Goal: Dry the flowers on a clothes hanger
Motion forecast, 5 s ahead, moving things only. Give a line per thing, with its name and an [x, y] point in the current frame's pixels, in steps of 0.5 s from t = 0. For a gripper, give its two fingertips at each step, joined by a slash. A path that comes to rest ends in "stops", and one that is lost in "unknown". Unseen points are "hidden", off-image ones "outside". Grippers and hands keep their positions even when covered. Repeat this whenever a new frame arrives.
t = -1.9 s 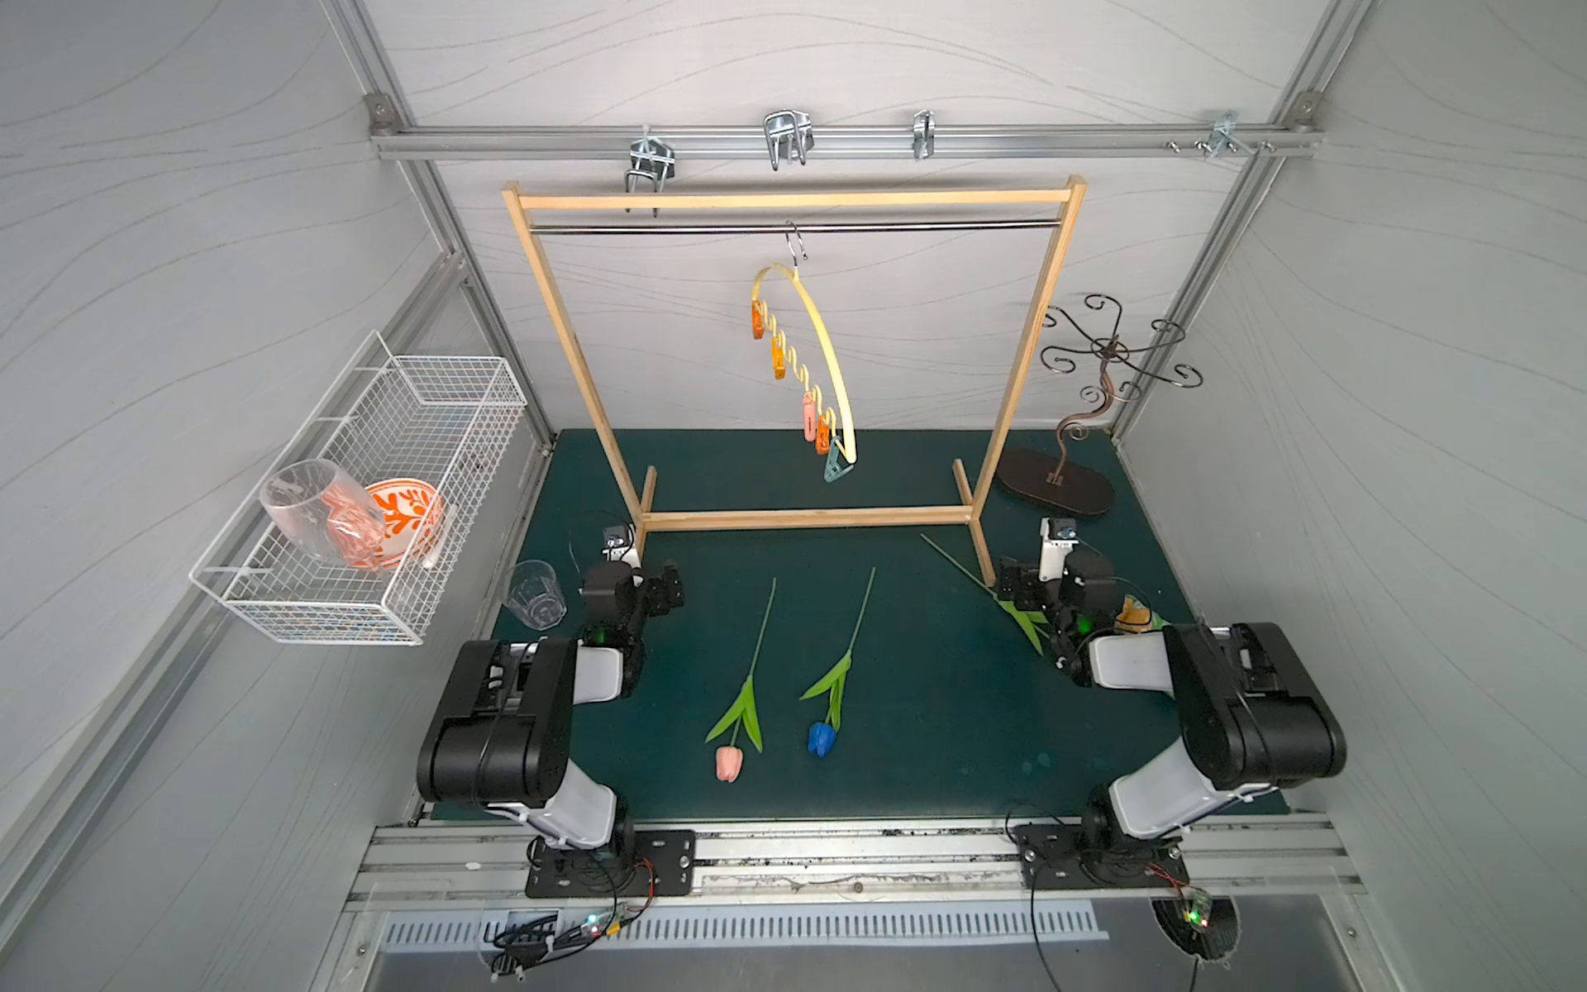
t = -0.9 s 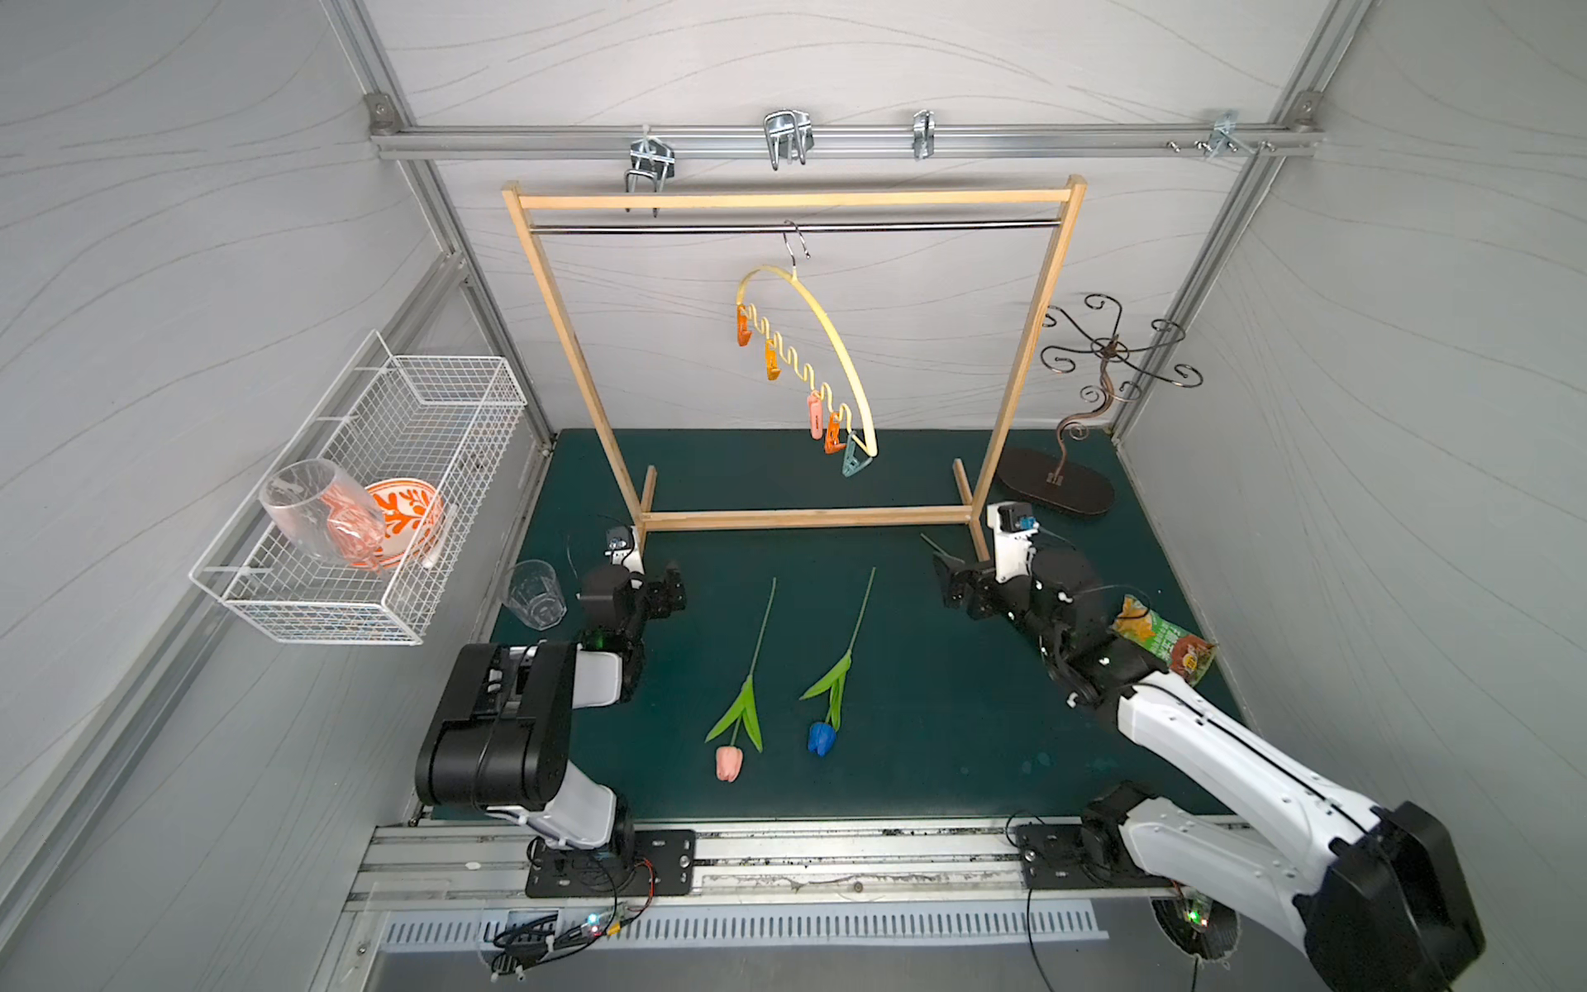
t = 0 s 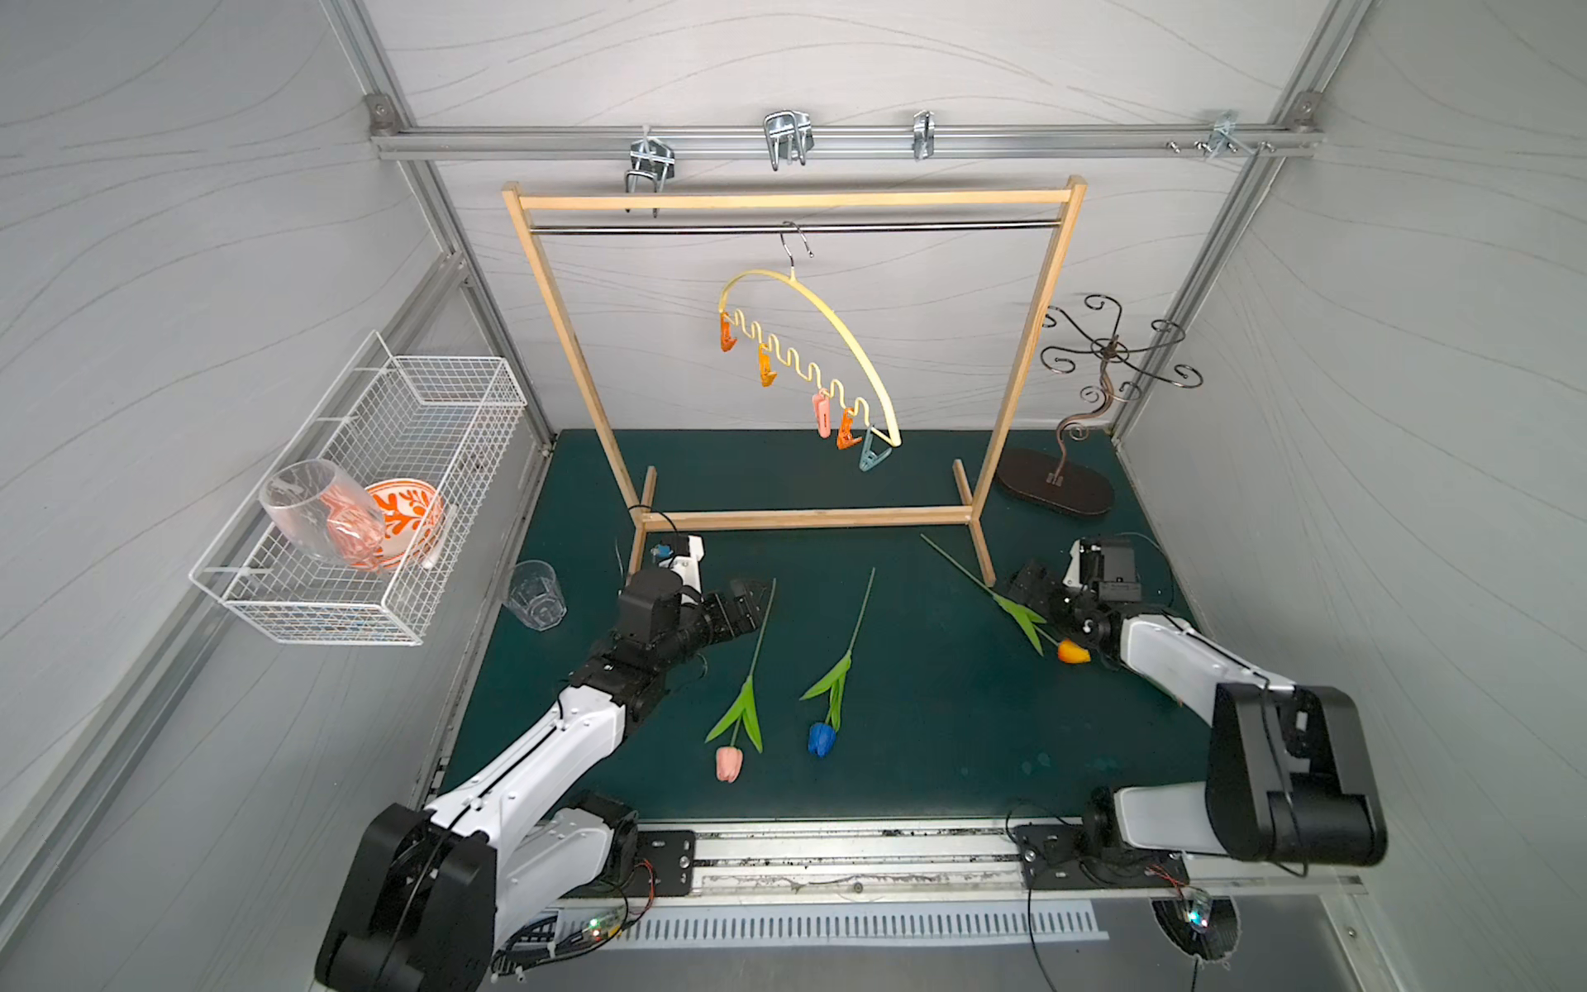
orange tulip: [1019, 610] [988, 626] [978, 632] [977, 632] [973, 634] [965, 635] [945, 635] [924, 638] [920, 630] stops
left gripper: [746, 583]/[759, 615] [730, 589]/[747, 617] [719, 594]/[737, 621] [717, 595]/[734, 622] [717, 593]/[734, 621] [720, 592]/[735, 619] [722, 589]/[739, 617] [732, 586]/[748, 613] [824, 544]/[833, 559] [861, 513]/[869, 524] [869, 494]/[877, 501]
right gripper: [1012, 593]/[1027, 568] [957, 606]/[970, 578] [930, 585]/[942, 561] [919, 586]/[932, 564] [919, 598]/[930, 581] [920, 600]/[924, 592] [918, 599]/[922, 588] [909, 598]/[910, 587] [911, 584]/[911, 574] stops

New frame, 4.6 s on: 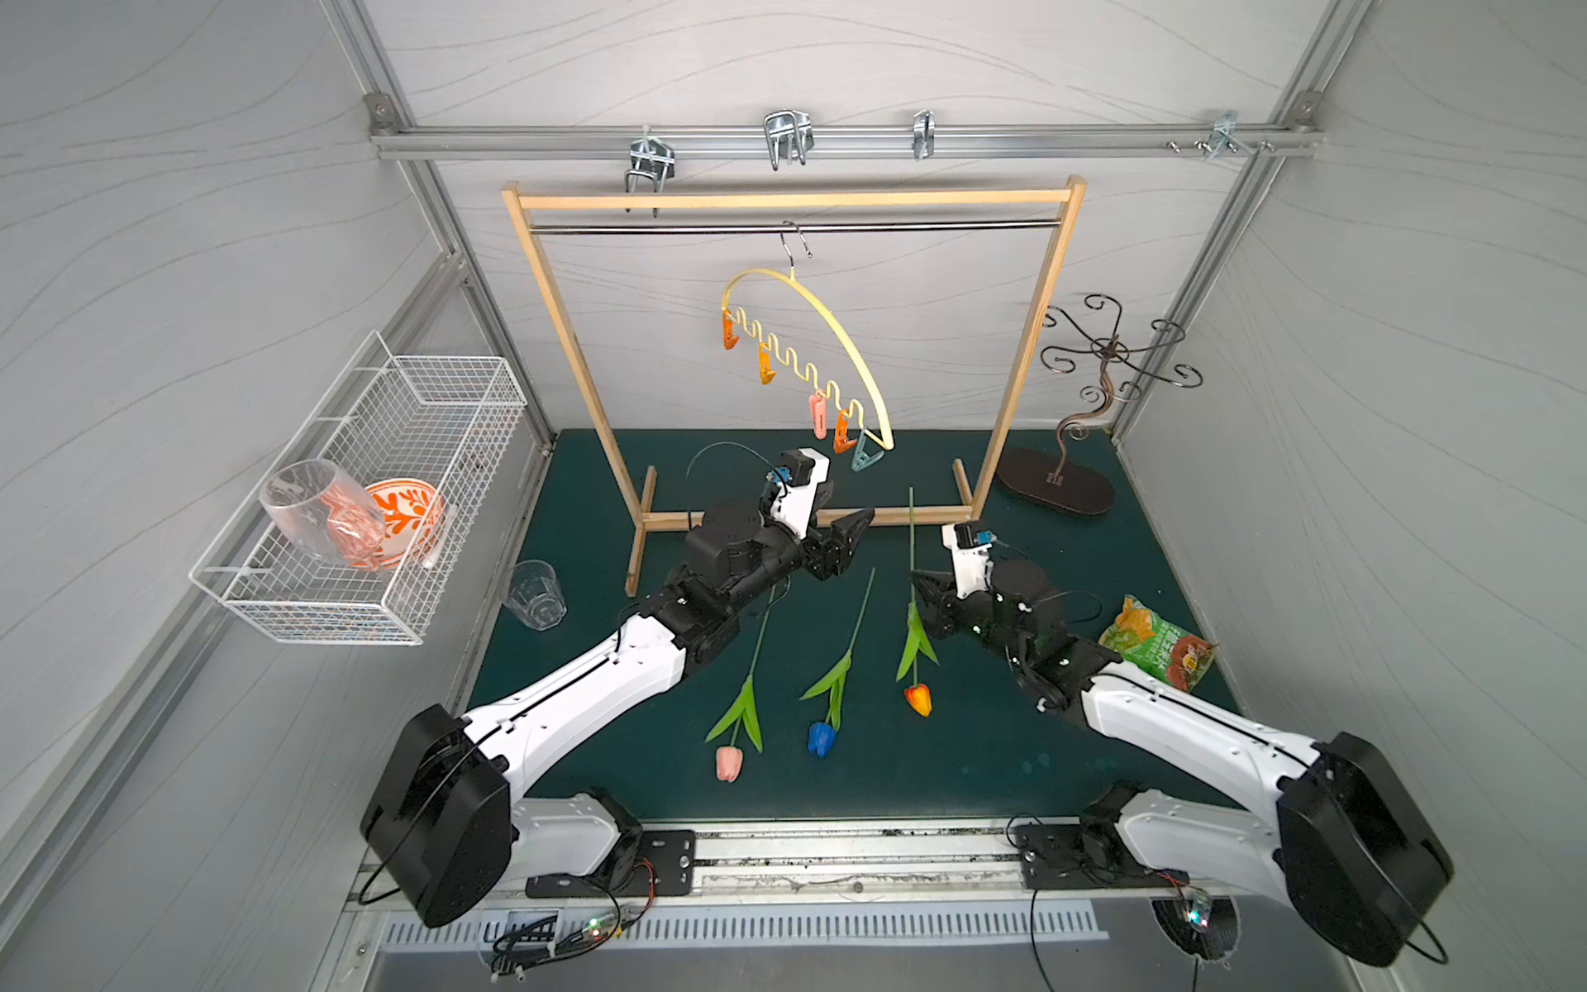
orange tulip: [915, 627] [913, 626] [911, 625] [900, 625] [883, 625] [885, 625] [885, 625] [883, 625] [907, 630] stops
left gripper: [865, 508]/[873, 518] [870, 490]/[878, 497] [874, 471]/[883, 475] [877, 463]/[888, 465] [880, 461]/[892, 464] [883, 459]/[898, 461] [885, 464]/[898, 469] [890, 469]/[903, 474] [900, 474]/[912, 480] [906, 471]/[919, 478] [900, 459]/[916, 464]
right gripper: [910, 583]/[910, 573] [909, 582]/[909, 572] [908, 581]/[908, 571] [910, 587]/[908, 570] [914, 599]/[910, 570] [910, 598]/[915, 565] [885, 610]/[890, 583] [878, 603]/[883, 590] [905, 606]/[909, 595] stops

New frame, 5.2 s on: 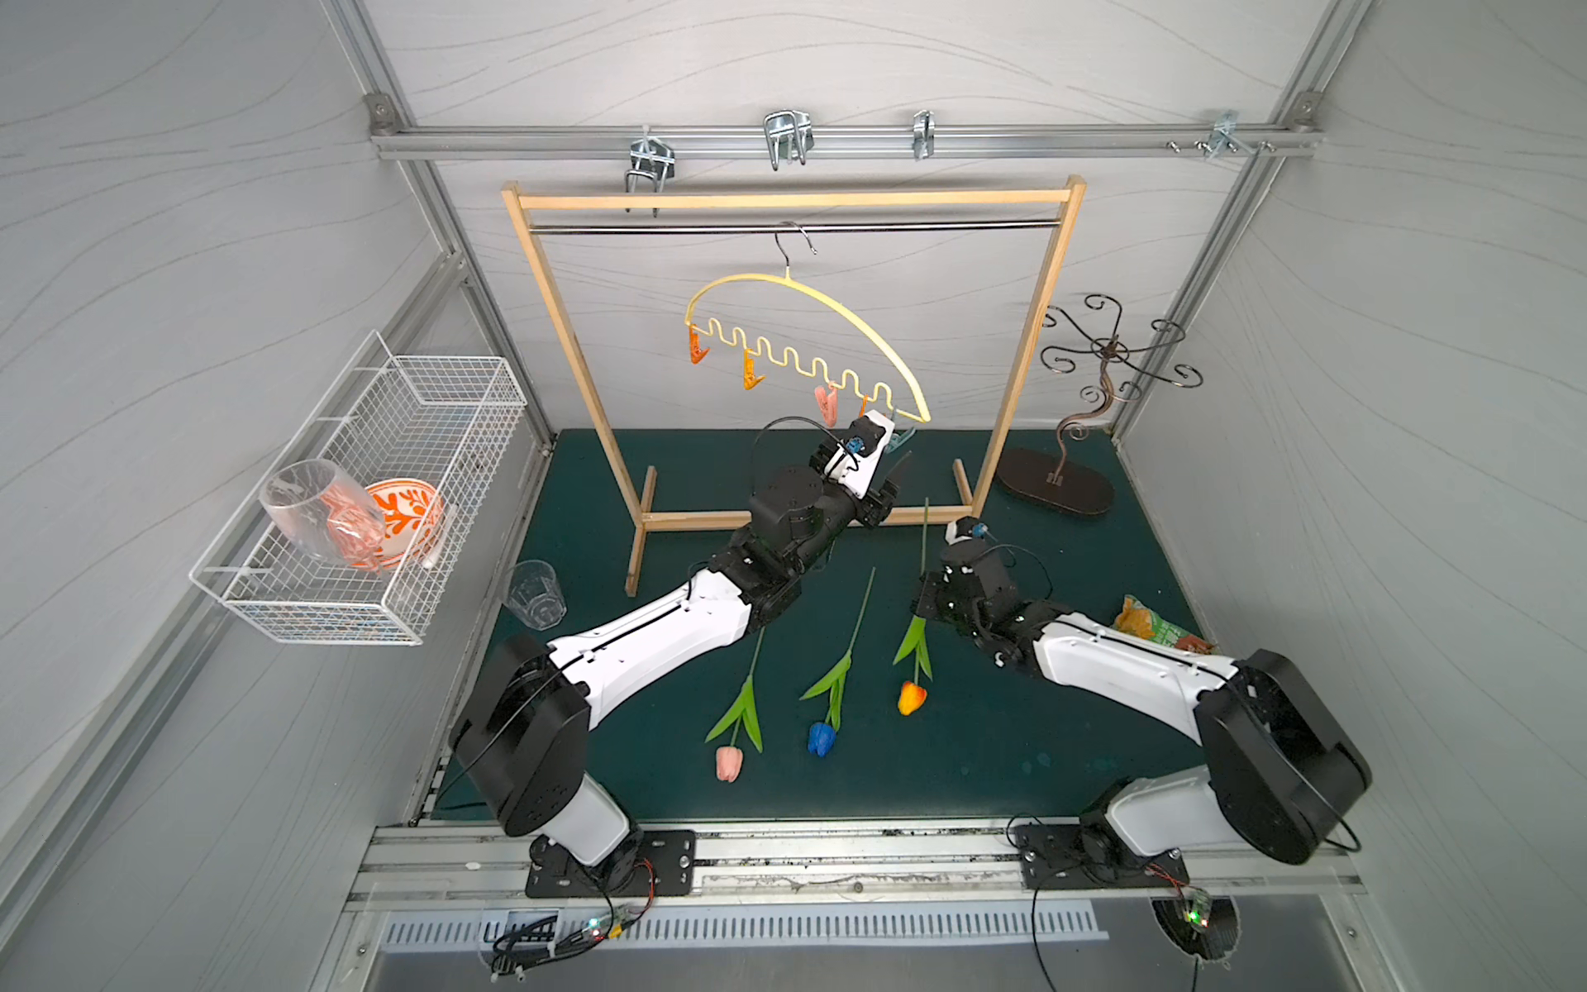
orange tulip: [915, 630] [915, 630] [915, 630] [915, 630] [915, 630] [913, 619] [899, 593] [876, 589] [872, 587] stops
left gripper: [898, 454]/[915, 459] [908, 436]/[927, 446] [906, 429]/[929, 439] [902, 424]/[927, 434] [901, 426]/[925, 435] [904, 432]/[923, 439] [896, 432]/[913, 437] [884, 427]/[900, 432] stops
right gripper: [915, 608]/[917, 598] [915, 608]/[917, 598] [915, 608]/[917, 598] [915, 608]/[917, 598] [915, 608]/[917, 598] [915, 591]/[917, 581] [905, 548]/[907, 539] [881, 538]/[884, 531] [878, 532]/[881, 525] [882, 523]/[885, 515] [877, 515]/[879, 507]

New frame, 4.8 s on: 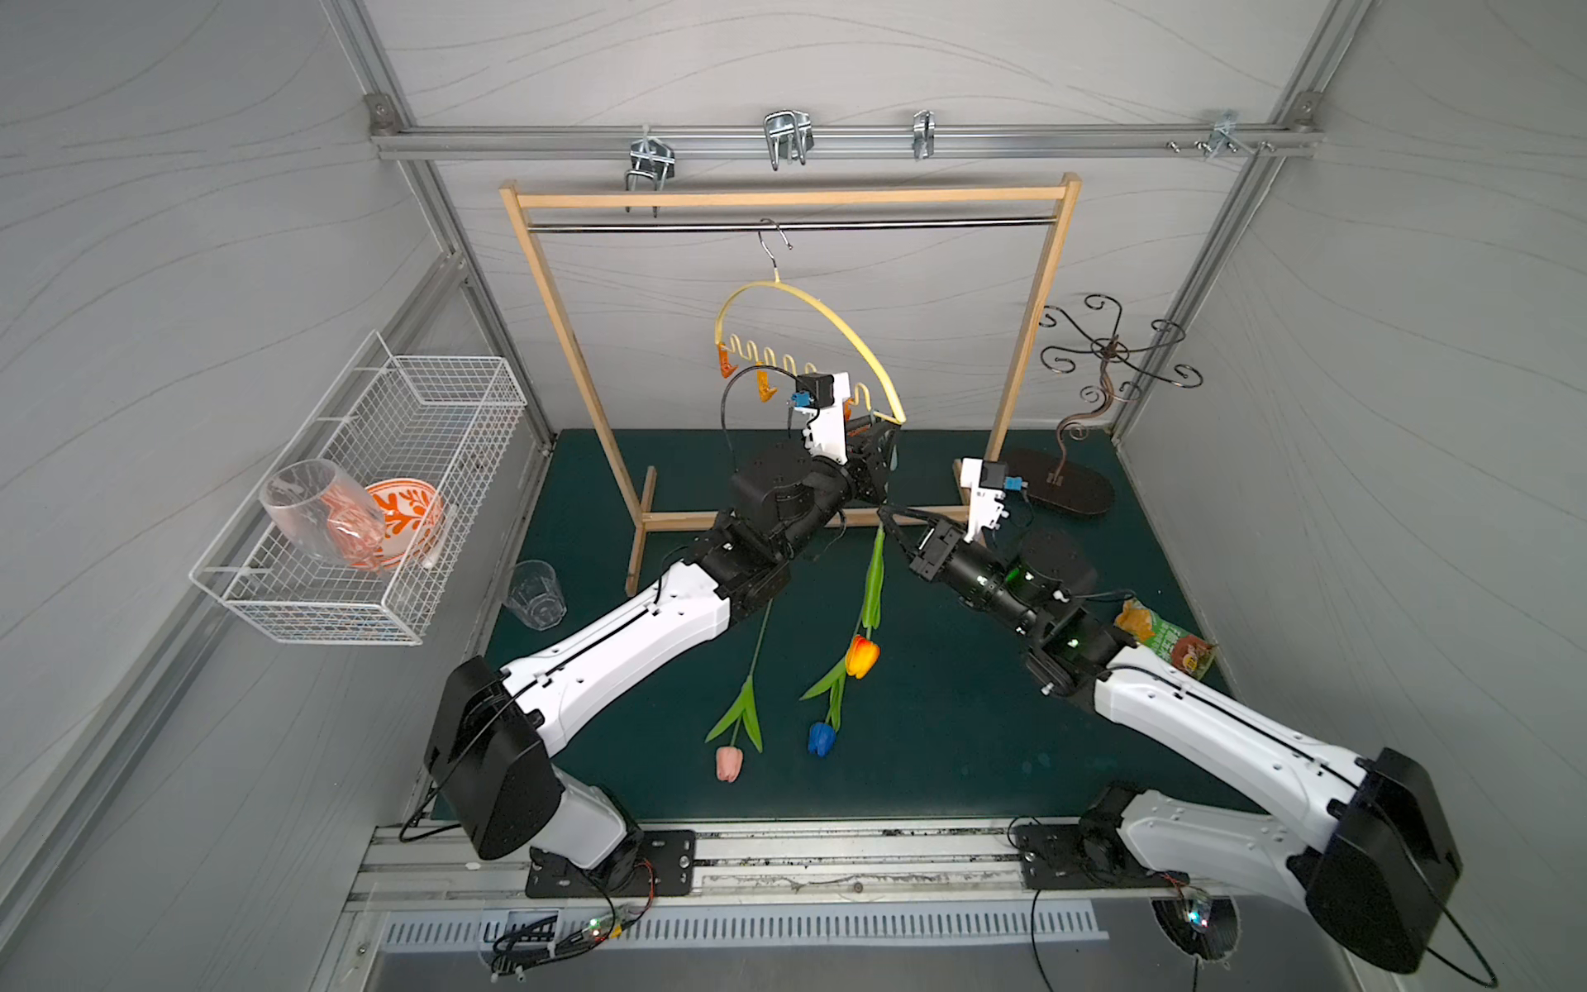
orange tulip: [873, 578] [870, 573] [868, 575] [870, 577] [873, 578] [868, 573] [856, 568] [841, 558] [820, 480] [838, 494] [804, 500]
yellow hanger with clips: [808, 350] [808, 350] [808, 350] [806, 348] [802, 348] [779, 352] [764, 350] [739, 347] stops
left gripper: [883, 422]/[898, 427] [883, 422]/[898, 427] [880, 422]/[895, 427] [879, 423]/[895, 428] [876, 425]/[895, 430] [853, 444]/[890, 444] [823, 503]/[853, 503] [731, 598]/[751, 608] [713, 616]/[736, 634] [704, 625]/[729, 645] [709, 627]/[734, 647]
right gripper: [878, 516]/[880, 508] [875, 513]/[878, 506] [870, 518]/[873, 511] [870, 518]/[873, 511] [870, 518]/[873, 511] [868, 518]/[870, 511] [853, 516]/[856, 508] [833, 511]/[836, 503] [839, 518]/[841, 505] [873, 586]/[879, 558] [838, 628]/[831, 598]

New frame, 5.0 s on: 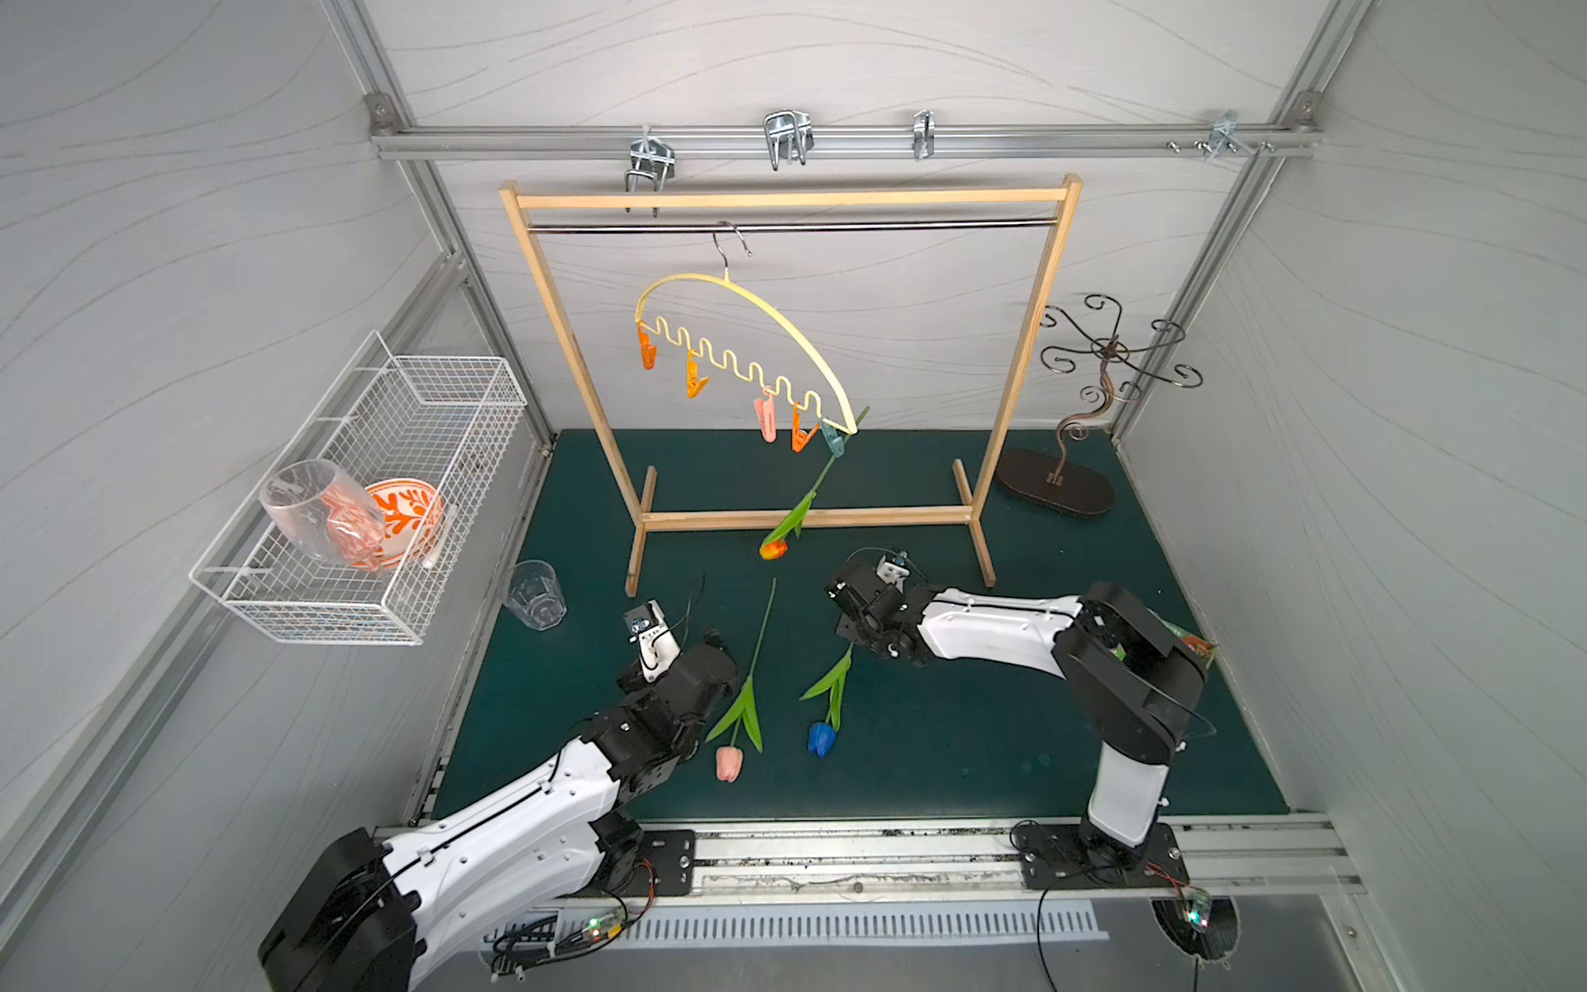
orange tulip: [803, 501] [821, 491] [811, 509] [801, 506] [796, 523] [833, 488] [837, 494] [827, 501] [834, 507] stops
blue tulip: [836, 677] [831, 677] [858, 665] [853, 675] [821, 595] [842, 570] [851, 565] [858, 571] stops
left gripper: [709, 627]/[734, 647] [712, 625]/[737, 645] [714, 625]/[737, 643] [721, 620]/[740, 631] [724, 521]/[739, 533] [755, 466]/[770, 482] [789, 437]/[806, 444] [801, 431]/[823, 437] [813, 432]/[838, 436] [819, 434]/[844, 438] [824, 438]/[849, 444]
right gripper: [838, 627]/[831, 595] [836, 642]/[841, 632] [865, 634]/[868, 625] [842, 623]/[844, 615] [811, 538]/[813, 531] [836, 521]/[839, 513] [845, 517]/[848, 510] [851, 520]/[853, 512] stops

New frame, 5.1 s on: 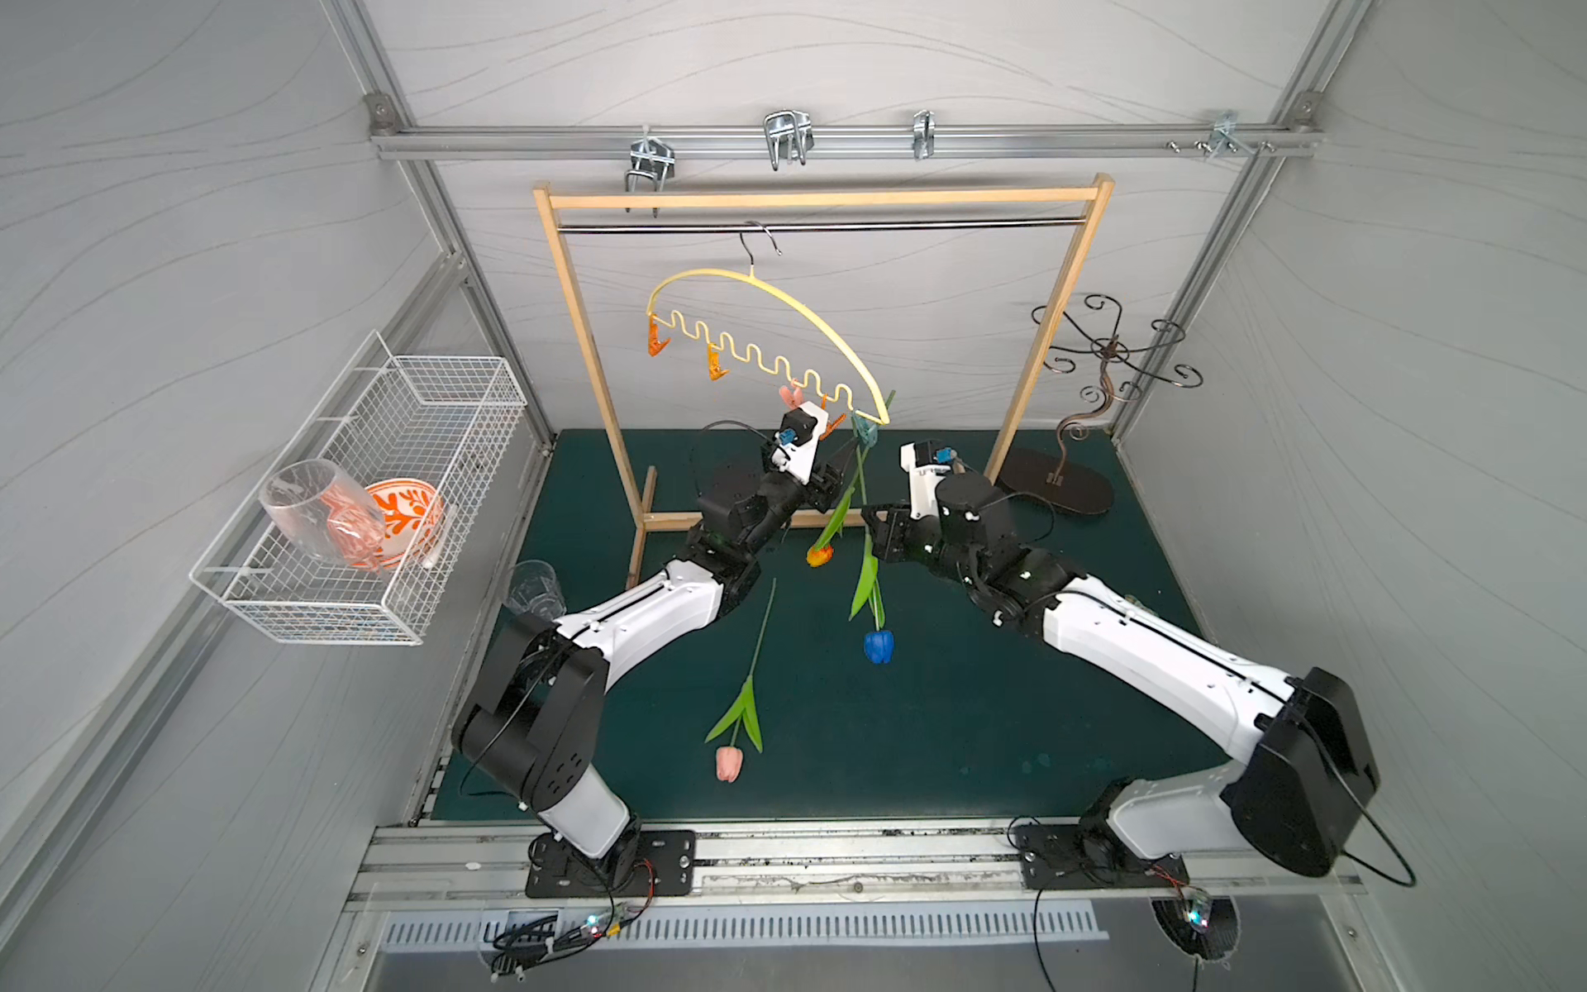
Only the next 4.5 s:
blue tulip: [868, 563] [868, 563] [869, 563] [871, 561] [873, 558] [873, 558] [872, 558] [870, 556] [853, 546] [832, 543]
left gripper: [826, 439]/[850, 446] [822, 435]/[846, 444] [823, 445]/[847, 452] [823, 436]/[848, 444] [828, 429]/[853, 438] [826, 426]/[850, 434] [825, 422]/[850, 428] [821, 412]/[848, 412] [813, 414]/[836, 414] [812, 419]/[829, 423]
right gripper: [863, 516]/[865, 508] [863, 516]/[865, 508] [863, 515]/[865, 508] [865, 513]/[867, 505] [868, 511]/[870, 503] [868, 511]/[870, 503] [868, 510]/[870, 503] [865, 508]/[868, 501] [851, 496]/[853, 489] [833, 492]/[836, 485]

